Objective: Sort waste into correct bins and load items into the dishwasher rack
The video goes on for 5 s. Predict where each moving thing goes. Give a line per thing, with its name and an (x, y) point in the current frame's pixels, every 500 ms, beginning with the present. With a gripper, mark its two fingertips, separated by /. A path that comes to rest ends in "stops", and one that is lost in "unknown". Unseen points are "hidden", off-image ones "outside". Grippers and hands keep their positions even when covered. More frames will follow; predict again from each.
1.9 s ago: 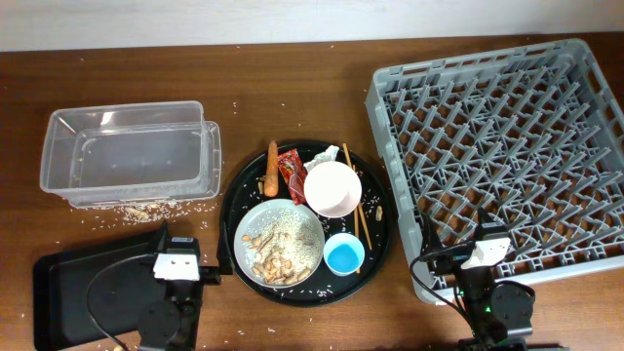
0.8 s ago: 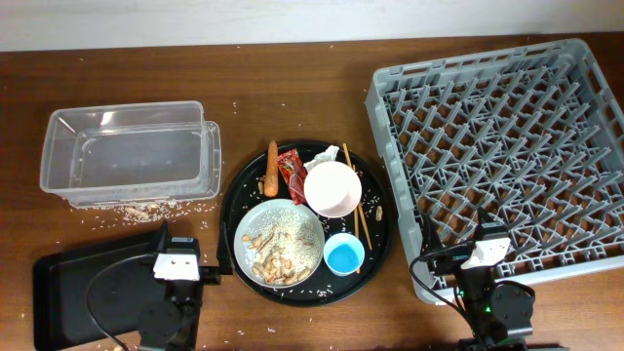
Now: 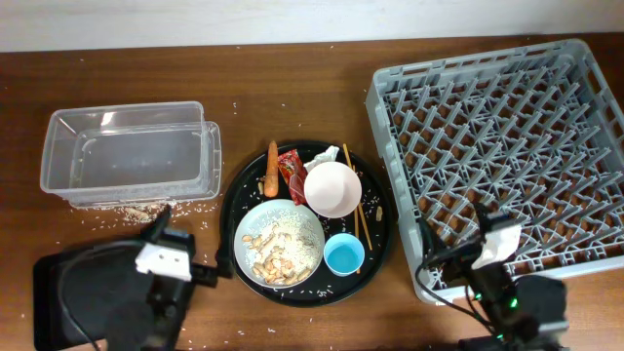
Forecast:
blue cup: (343, 253) (343, 253) (343, 253) (343, 249) (343, 238) (342, 227) (332, 190) (323, 155) (335, 151) (398, 133) (443, 162)
left gripper: (168, 206)/(227, 221) (277, 156)/(275, 177) (302, 183)/(295, 198) (320, 201)/(310, 213) (328, 204)/(317, 219) (336, 207)/(324, 225) (318, 178)/(312, 193) (298, 148)/(297, 160) (298, 147)/(297, 158) (297, 141)/(297, 147) (296, 141)/(296, 147)
right gripper: (421, 218)/(479, 204) (431, 190)/(435, 168) (396, 198)/(398, 177) (382, 199)/(382, 178) (398, 190)/(400, 168) (414, 181)/(418, 158) (378, 185)/(385, 147) (334, 188)/(347, 137) (338, 177)/(347, 135) (402, 156)/(409, 137) (439, 175)/(449, 152)

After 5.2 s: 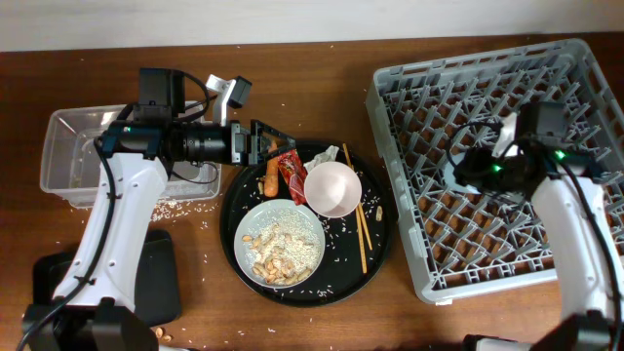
pink bowl: (332, 189) (332, 189) (332, 189) (332, 189) (354, 168) (371, 151) (552, 113) (521, 120) (488, 128) stops
crumpled white napkin: (323, 161) (323, 161) (323, 161) (323, 161) (331, 161) stops
left gripper: (295, 140)/(295, 146) (302, 161)/(298, 179) (252, 150)/(253, 180) (202, 139)/(207, 181) (173, 164)/(186, 210) (150, 185)/(170, 234) stops
right gripper: (454, 182)/(464, 158) (444, 166)/(456, 142) (399, 178)/(411, 165) (355, 190)/(367, 188) (371, 174)/(382, 171) (422, 151)/(434, 147) (527, 119)/(539, 115) (513, 121)/(524, 112) (436, 146)/(449, 140) (360, 181)/(380, 183) (348, 199)/(367, 197)

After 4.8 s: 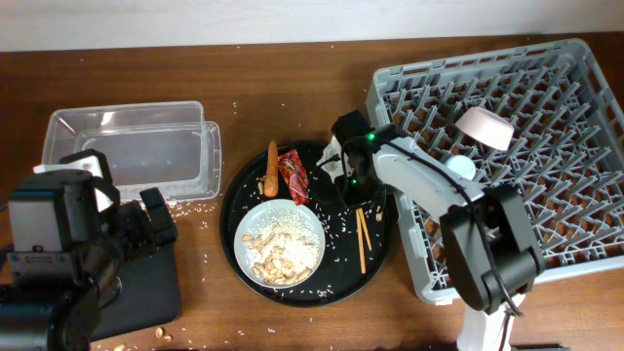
wooden chopstick: (357, 197) (356, 198) (356, 198) (355, 199) (370, 169) (416, 135) (414, 173) (413, 180) stops
wooden chopstick: (359, 219) (359, 219) (359, 219) (359, 219) (359, 219) (359, 219) (359, 219) (359, 219) (361, 216) (376, 186) (397, 158)
crumpled white napkin: (334, 161) (331, 163) (331, 163) (330, 163) (330, 163) (330, 164) (330, 164) (330, 164) (326, 165) (314, 170) (314, 170)
red wrapper: (293, 176) (293, 176) (293, 176) (293, 176) (293, 176) (294, 176) (294, 176) (294, 176) (293, 180) (287, 192) (287, 192)
orange carrot: (271, 170) (271, 170) (271, 170) (271, 170) (272, 170) (272, 170) (272, 170) (272, 170) (270, 175) (261, 193) (261, 193)
round black tray: (306, 223) (306, 223) (306, 223) (306, 223) (306, 223) (306, 223) (306, 223) (306, 223) (308, 226) (311, 235) (311, 235)
grey plate with food scraps: (279, 243) (279, 243) (279, 243) (279, 243) (279, 243) (279, 243) (279, 243) (279, 243) (283, 248) (294, 262) (294, 262)
right gripper: (346, 200)/(369, 198) (351, 197)/(364, 195) (352, 197)/(363, 194) (351, 199)/(360, 196) (368, 175)/(375, 173) (414, 142)/(421, 141) (363, 180)/(382, 178) (351, 206)/(369, 204) (356, 211)/(364, 209) (371, 183)/(378, 181) (395, 164)/(402, 162)

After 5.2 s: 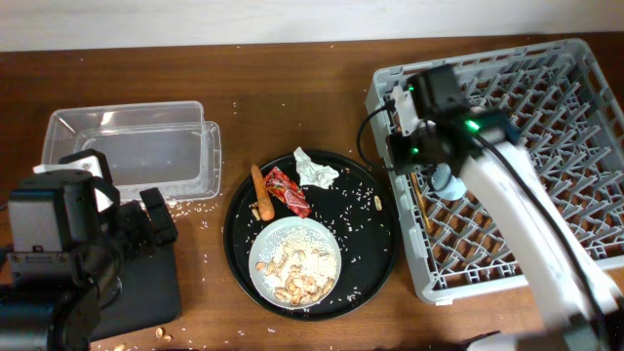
wooden chopstick: (405, 149) (408, 163) (411, 176) stops
crumpled white napkin: (314, 170) (314, 170) (314, 170) (314, 170) (314, 170) (314, 170) (314, 170) (315, 170) (318, 172) (295, 179) (180, 207)
left gripper: (151, 189)/(171, 239) (151, 189)/(171, 239) (151, 189)/(171, 239) (151, 189)/(171, 239) (168, 187)/(187, 231) (217, 180)/(238, 209) (266, 174)/(288, 187) (300, 170)/(320, 172) (305, 172)/(314, 173) (282, 173)/(290, 175) (164, 205)/(170, 198)
right gripper: (403, 158)/(410, 156) (417, 182)/(445, 179) (432, 207)/(480, 202) (430, 215)/(484, 208) (424, 216)/(480, 208) stops

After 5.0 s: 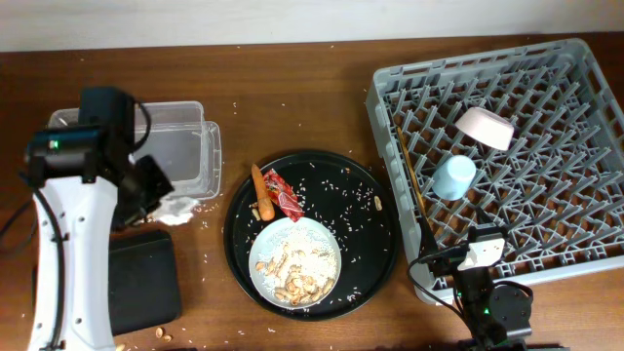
crumpled white napkin: (172, 209) (162, 267) (154, 290) (153, 294) (156, 294) (156, 294) (152, 269) (146, 169) (152, 163) stops
left gripper: (156, 207)/(162, 200) (141, 261)/(150, 248) (123, 271)/(141, 244) (124, 280)/(144, 253) (135, 301)/(147, 275) (136, 297)/(141, 289) (131, 271)/(136, 263) (144, 171)/(150, 160) (230, 160)/(235, 140) (273, 196)/(297, 196) (275, 203)/(295, 198)

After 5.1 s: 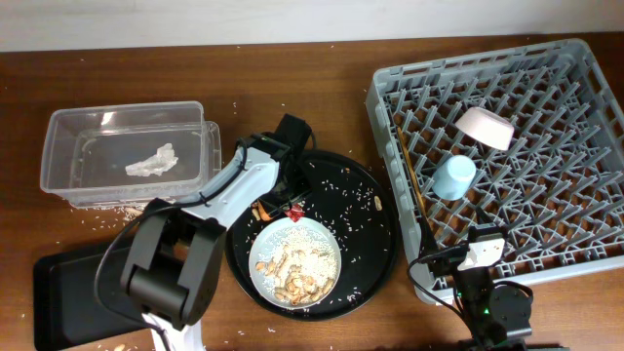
red wrapper: (283, 195) (284, 190) (235, 168) (181, 151) (175, 146) stops
orange carrot: (260, 193) (265, 189) (265, 188) (265, 188) (266, 190) (245, 180) (175, 205) (140, 257) (144, 273) (145, 267) (145, 267)
left gripper: (276, 204)/(294, 198) (281, 196)/(290, 195) (243, 172)/(257, 166) (203, 152)/(223, 140) (253, 186)/(275, 183) (237, 181)/(255, 181) (166, 207)/(184, 200) (128, 262)/(142, 246) (163, 253)/(178, 232) (258, 250)/(274, 228) (327, 273)/(341, 252)

